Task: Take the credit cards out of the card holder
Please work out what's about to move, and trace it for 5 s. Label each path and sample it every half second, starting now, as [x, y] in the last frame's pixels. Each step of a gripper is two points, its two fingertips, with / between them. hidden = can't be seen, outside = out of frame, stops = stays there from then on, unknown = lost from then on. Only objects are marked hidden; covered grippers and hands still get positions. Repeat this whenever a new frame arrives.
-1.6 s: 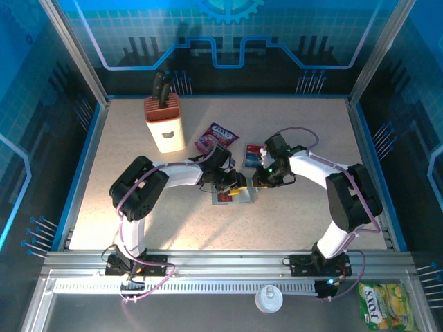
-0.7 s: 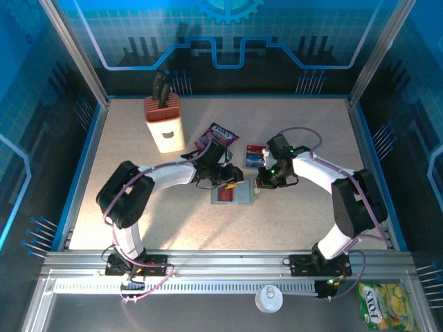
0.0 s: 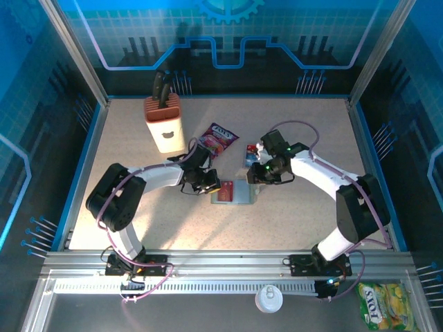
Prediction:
robot's right gripper: [250, 182]/[255, 182] [235, 184]/[241, 185] [228, 188]/[233, 189] [225, 190]/[230, 191] [227, 192]/[232, 193] [230, 193]/[235, 193] [226, 192]/[232, 193] [226, 193]/[231, 194] [229, 193]/[234, 194] [229, 191]/[234, 191] [231, 191]/[237, 191]

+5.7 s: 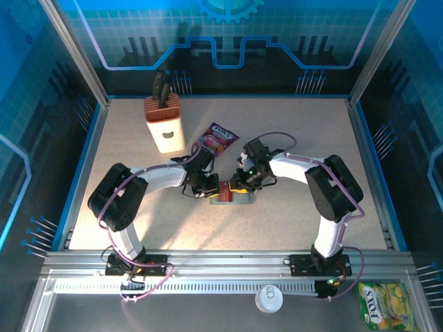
red credit card: [225, 192] [225, 192] [225, 191] [226, 191] [230, 190] [236, 190] [239, 186] [245, 175] [256, 159] [260, 143] [259, 145]
robot's right gripper: [232, 190]/[237, 191] [230, 190]/[234, 192] [229, 191]/[232, 192] [231, 191]/[232, 192] [235, 189]/[236, 190] [241, 187]/[242, 188] [242, 184]/[243, 184] [250, 175]/[250, 175] [258, 157]/[259, 156] [262, 140]/[262, 140] [263, 142]/[263, 142]

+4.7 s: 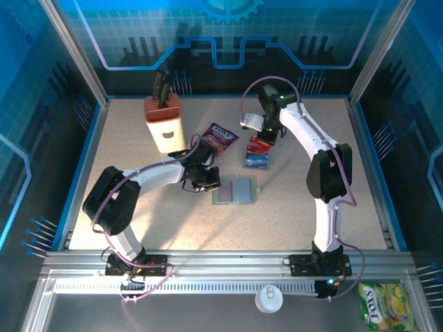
robot's left gripper: [218, 187]/[218, 187] [218, 186]/[218, 186] [218, 186]/[218, 186] [215, 188]/[215, 188] [212, 190]/[212, 189] [213, 193]/[213, 193] stops
robot's right gripper: [263, 140]/[263, 140] [262, 145]/[262, 145] [261, 143]/[263, 140] [252, 142]/[254, 139] [232, 164]/[233, 164] [227, 179]/[228, 179] [225, 184]/[228, 184] [224, 189]/[227, 190] [222, 194]/[226, 194] [223, 195]/[227, 196] [226, 196]/[230, 197]

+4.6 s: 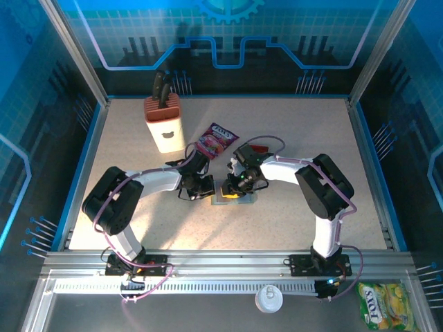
robot's left gripper: [212, 194]/[212, 194] [212, 194]/[212, 194] [212, 192]/[213, 192] [215, 189]/[219, 188] [218, 190]/[223, 188] [219, 190]/[224, 188] [222, 189]/[225, 188] [222, 189]/[226, 187] [223, 187]/[227, 185] [231, 184]/[235, 182] [239, 183]/[244, 181]
robot's right gripper: [224, 195]/[228, 196] [226, 196]/[230, 197] [228, 196]/[232, 197] [228, 195]/[231, 196] [228, 195]/[231, 196] [229, 194]/[232, 196] [229, 194]/[232, 196] [229, 194]/[232, 195] [234, 191]/[237, 192] [246, 183]/[249, 185] [252, 181]/[255, 183]

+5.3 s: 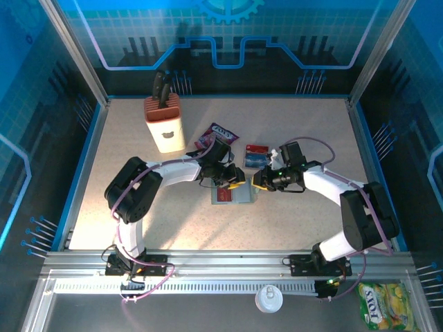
robot's left gripper: [239, 185]/[244, 182] [227, 187]/[231, 184] [218, 190]/[221, 188] [217, 189]/[217, 189] stops
robot's right gripper: [252, 183]/[255, 185] [241, 187]/[244, 189] [233, 186]/[236, 188] [232, 188]/[235, 190] [231, 188]/[235, 189] [230, 188]/[234, 189] [230, 188]/[234, 189] [229, 189]/[233, 191] stops

